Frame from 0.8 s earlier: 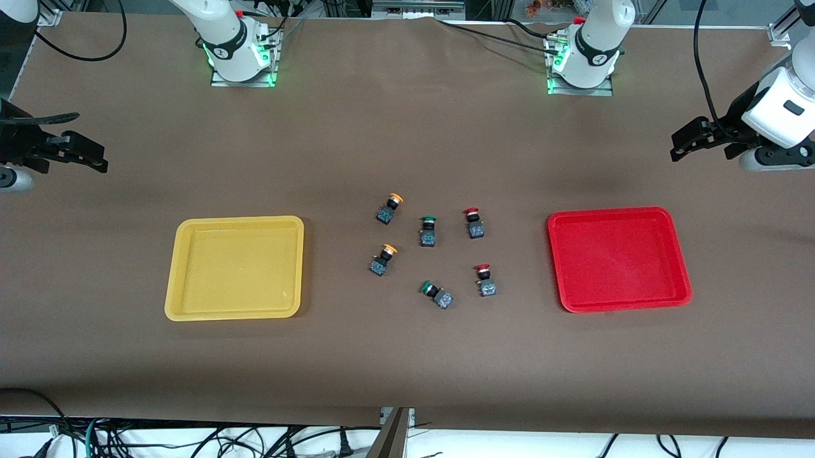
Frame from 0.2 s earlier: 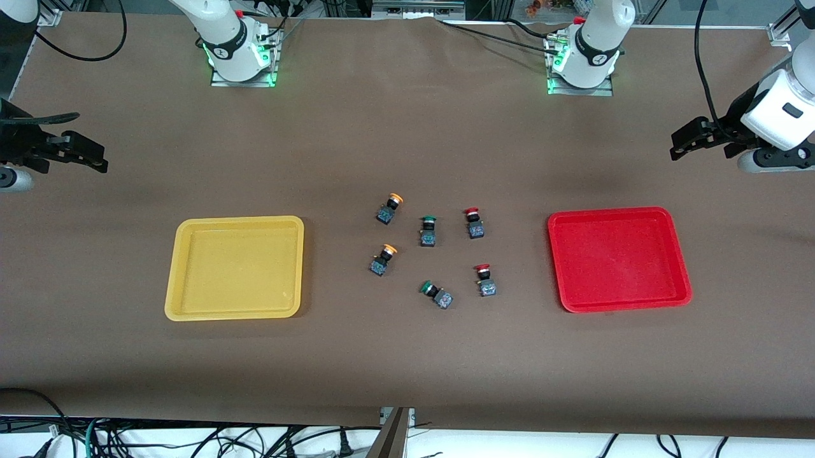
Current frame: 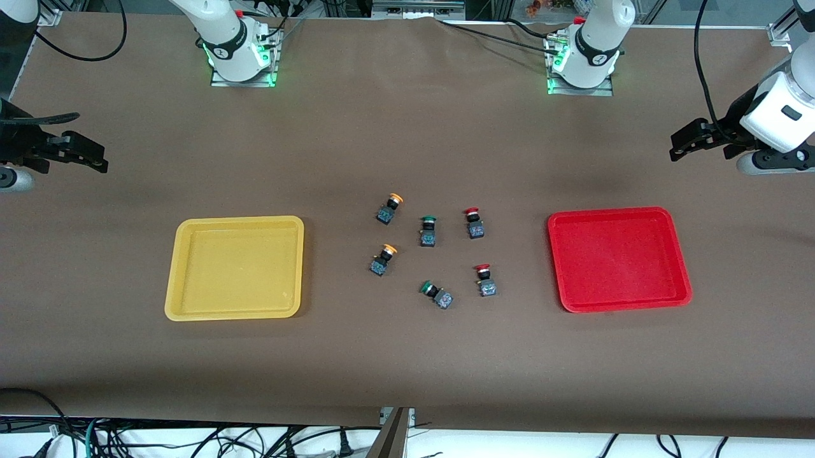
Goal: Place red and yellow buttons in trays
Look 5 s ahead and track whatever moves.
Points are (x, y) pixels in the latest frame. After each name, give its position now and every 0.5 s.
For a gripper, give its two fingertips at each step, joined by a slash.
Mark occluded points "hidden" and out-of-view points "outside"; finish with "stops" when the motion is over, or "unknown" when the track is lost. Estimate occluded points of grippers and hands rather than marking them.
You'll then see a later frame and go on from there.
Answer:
yellow-capped push button: (383, 260) (383, 260) (383, 260) (383, 260) (383, 260) (384, 260) (386, 261) (370, 267) (273, 270) (205, 271) (205, 266)
red-capped push button: (485, 280) (485, 280) (485, 280) (485, 280) (484, 280) (483, 280) (483, 280) (548, 266) (565, 261) (577, 256) (579, 254)
robot's left gripper: (672, 156)/(722, 154) (665, 159)/(713, 157) (556, 204)/(598, 210) (486, 263)/(522, 267) (469, 284)/(502, 284) (470, 286)/(496, 285) (483, 288)/(497, 287) (544, 272)/(560, 269) (586, 262)/(601, 258) (569, 263)/(598, 259) (503, 239)/(539, 235)
robot's right gripper: (50, 169)/(103, 168) (67, 188)/(118, 187) (143, 233)/(188, 233) (261, 259)/(295, 272) (333, 265)/(361, 282) (354, 261)/(382, 278) (365, 262)/(387, 274) (355, 274)/(367, 281) (235, 290)/(251, 293) (194, 281)/(209, 283) (197, 275)/(212, 276)

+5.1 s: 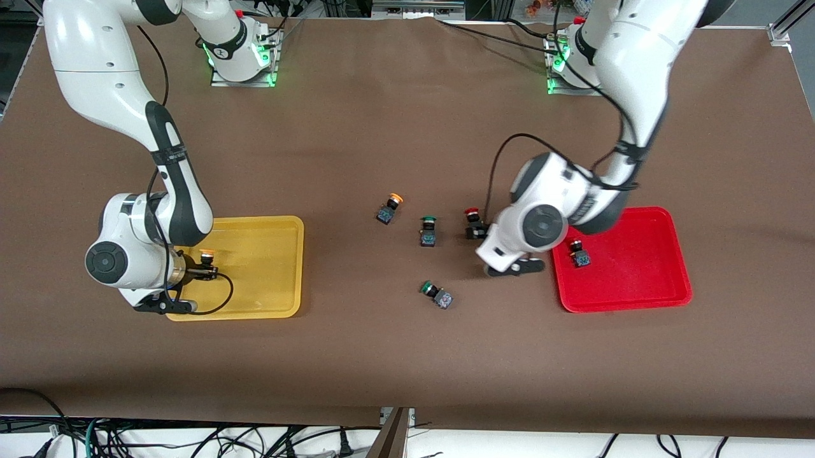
yellow-capped push button: (388, 209) (388, 209) (388, 209) (389, 209) (390, 210) (389, 214) (337, 234) (298, 248) (269, 257) (259, 261) (259, 261)
red-capped push button: (474, 223) hidden hidden hidden (629, 258) (627, 260) stops
robot's left gripper: (478, 233)/(513, 230) (451, 225)/(480, 222) (473, 219)/(487, 217) (570, 217)/(586, 216) (628, 245)/(642, 244) (618, 257)/(635, 257) (651, 236)/(690, 234) (700, 195)/(750, 193) (674, 176)/(723, 175) (667, 164)/(717, 164) (671, 164)/(720, 164)
robot's right gripper: (197, 273)/(211, 274) (174, 274)/(209, 276) (225, 260)/(258, 269) (325, 234)/(354, 250) (362, 217)/(390, 233) (375, 217)/(394, 227) (347, 238)/(360, 244) (254, 271)/(268, 274) (244, 271)/(261, 274) (210, 279)/(247, 282) (152, 244)/(195, 243)

